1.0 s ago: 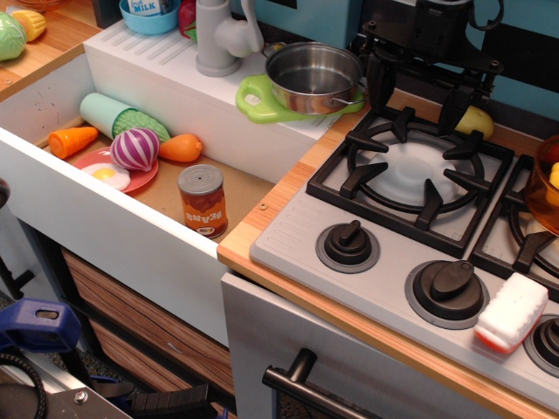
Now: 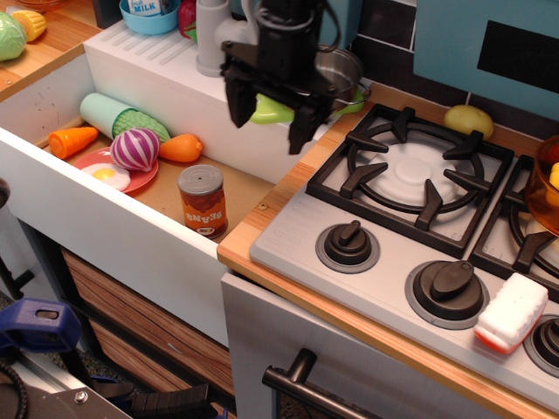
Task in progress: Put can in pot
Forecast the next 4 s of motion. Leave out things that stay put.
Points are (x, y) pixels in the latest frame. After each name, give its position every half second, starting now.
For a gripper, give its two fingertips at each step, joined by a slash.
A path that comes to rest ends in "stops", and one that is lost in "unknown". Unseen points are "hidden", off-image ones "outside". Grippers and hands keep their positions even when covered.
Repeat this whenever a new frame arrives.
orange beans can: (203, 201) (203, 201) (203, 201) (203, 201) (202, 199) (206, 195) (214, 192) (214, 180) (208, 130)
black robot gripper: (238, 127)/(293, 154) (191, 151)/(241, 176) (175, 170)/(221, 194) (173, 174)/(218, 197) (173, 173)/(216, 195) (181, 176)/(224, 196) (194, 179)/(238, 197) (195, 167)/(239, 184) (190, 113)/(235, 134)

